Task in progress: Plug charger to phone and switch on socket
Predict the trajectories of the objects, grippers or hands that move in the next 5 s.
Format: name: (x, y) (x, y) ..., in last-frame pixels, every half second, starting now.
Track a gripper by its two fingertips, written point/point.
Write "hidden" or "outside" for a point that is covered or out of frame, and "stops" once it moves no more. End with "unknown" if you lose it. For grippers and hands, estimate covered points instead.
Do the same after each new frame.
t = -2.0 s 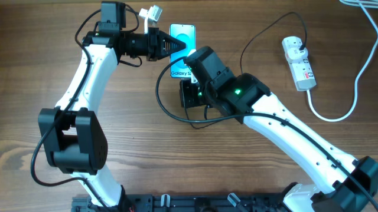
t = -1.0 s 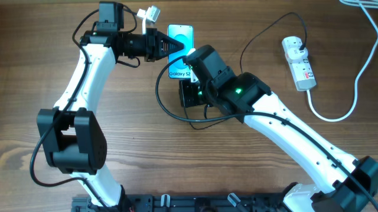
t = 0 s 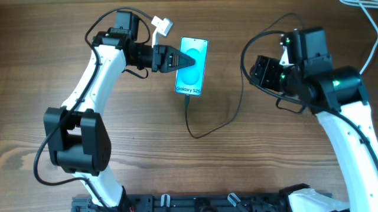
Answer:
blue-screen Galaxy phone: (192, 66) (191, 63) (184, 73) (191, 80) (194, 82) (197, 83) (200, 85) stops
black charger cable: (242, 82) (242, 81) (245, 84) (249, 85) (251, 86) (255, 87) (258, 87) stops
robot's left gripper: (194, 61)/(194, 61) (193, 59)/(193, 59) (186, 69)/(186, 69) (196, 80)/(197, 80) (196, 78)/(197, 78) (192, 81)/(196, 80) (182, 87)/(196, 83) (151, 65)/(182, 62) stops
robot's right gripper: (252, 70)/(280, 78) (239, 76)/(265, 81) (235, 77)/(261, 82) (235, 75)/(260, 80) (234, 73)/(260, 78) (233, 74)/(259, 79) (234, 75)/(263, 81) (329, 33)/(351, 56) (318, 59)/(337, 78) (308, 60)/(327, 77) (305, 61)/(325, 78)

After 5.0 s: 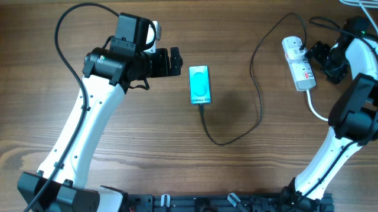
robot's left gripper: (151, 65)/(181, 62) (151, 65)/(181, 62) (151, 65)/(181, 63) (151, 65)/(181, 63) (151, 65)/(181, 63) (151, 65)/(181, 63) (151, 65)/(181, 63) (151, 65)/(181, 63) (151, 65)/(181, 63) (151, 65)/(181, 63) (131, 101)/(160, 97)
robot's right gripper: (305, 61)/(325, 78) (307, 57)/(329, 76) (313, 96)/(343, 115) (310, 156)/(327, 185) (313, 136)/(337, 156) (260, 120)/(289, 109) (263, 111)/(295, 103) (268, 110)/(300, 106) stops

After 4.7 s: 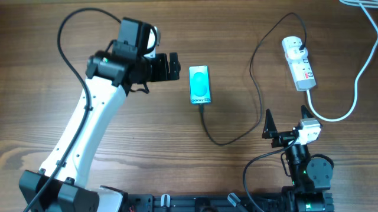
robot's left gripper: (149, 70)/(179, 67) (118, 114)/(147, 109) (115, 127)/(141, 125) (113, 112)/(139, 113) (100, 113)/(130, 111) (97, 113)/(129, 112) stops

